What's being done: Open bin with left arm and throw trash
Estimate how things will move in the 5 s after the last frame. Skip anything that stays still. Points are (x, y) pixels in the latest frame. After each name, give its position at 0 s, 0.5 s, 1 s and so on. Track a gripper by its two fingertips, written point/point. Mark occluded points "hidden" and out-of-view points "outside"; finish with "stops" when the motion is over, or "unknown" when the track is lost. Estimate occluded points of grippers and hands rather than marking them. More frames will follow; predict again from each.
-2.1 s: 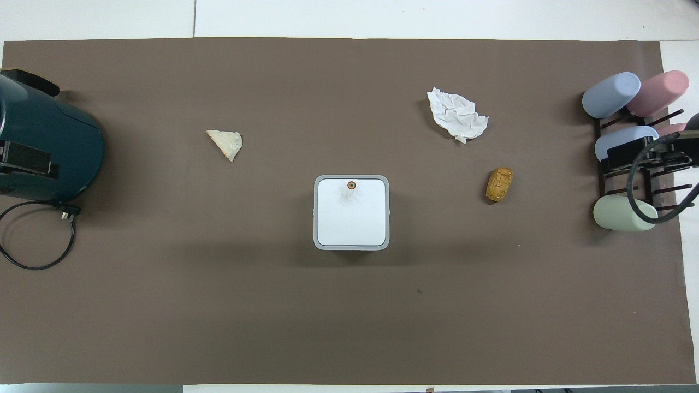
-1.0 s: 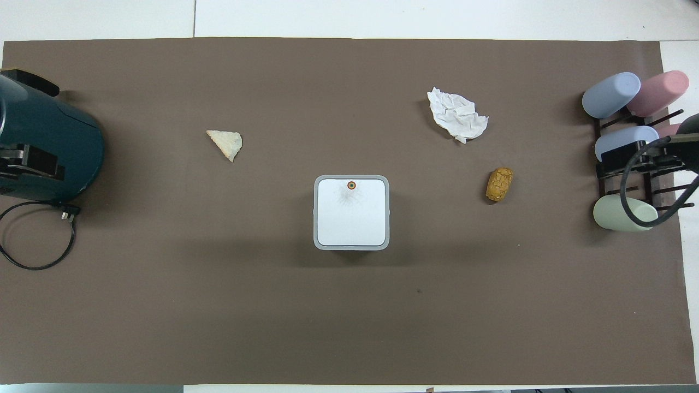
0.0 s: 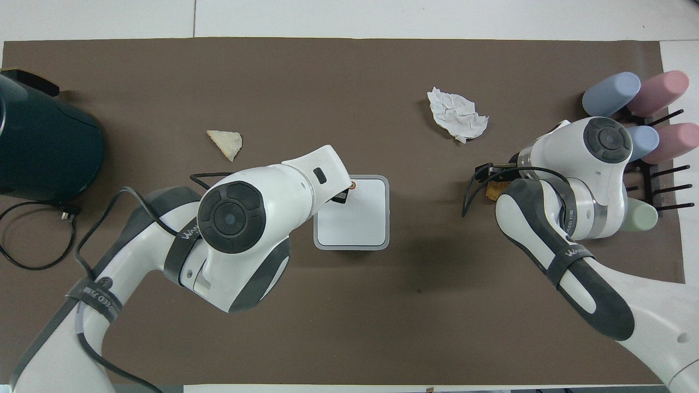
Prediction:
white bin lid: (352, 213) (352, 213) (352, 213) (352, 223) (352, 240) stops
golden brown food piece: (499, 184) (499, 184) (516, 179) (532, 164) (440, 171) (358, 197) (350, 206) (342, 210) stops
robot's left gripper: (326, 176)/(325, 176) (347, 173)/(347, 173) (354, 180)/(353, 180) (286, 201)/(285, 200) (158, 199)/(141, 199) (87, 164)/(27, 167) (102, 140)/(45, 143) (193, 122)/(149, 126) (233, 144)/(194, 145) (244, 145)/(214, 145) (237, 143)/(226, 143)
robot's right gripper: (518, 179)/(481, 178) (512, 182)/(486, 180) (517, 175)/(499, 174) (563, 162)/(540, 162) (428, 160)/(407, 156) (362, 194)/(343, 188) (369, 200)/(344, 191) (399, 177)/(356, 169) (476, 109)/(436, 117) (464, 100)/(428, 109) (460, 97)/(425, 107)

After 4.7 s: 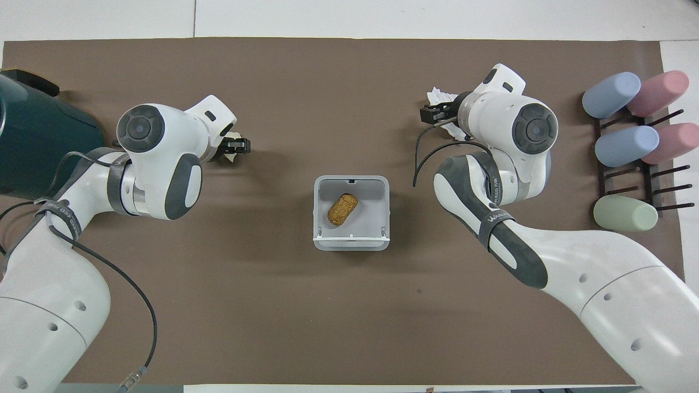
pale triangular scrap: (226, 144) (228, 140) hidden hidden (364, 214) (364, 214) (364, 214) (364, 214) (364, 214) hidden hidden
crumpled white tissue: (458, 115) (456, 115) (459, 111) (480, 108) (519, 126) (415, 148) (347, 186) (332, 208) (334, 213) (351, 210) (351, 209)
robot's left gripper: (236, 144)/(220, 144) (239, 142)/(235, 141) (277, 156)/(273, 156) (356, 205)/(349, 205) (362, 209)/(318, 210) (216, 177)/(165, 180) (91, 163)/(36, 164) (61, 162)/(0, 162) (61, 165)/(1, 165) stops
robot's right gripper: (461, 96)/(425, 106) (454, 98)/(429, 106) (446, 107)/(445, 107) (480, 102)/(479, 102) (513, 114)/(512, 114) (427, 124)/(427, 124) (342, 159)/(342, 159) (340, 186)/(339, 185) (353, 197)/(340, 190) (394, 189)/(349, 172) (527, 146)/(475, 143)

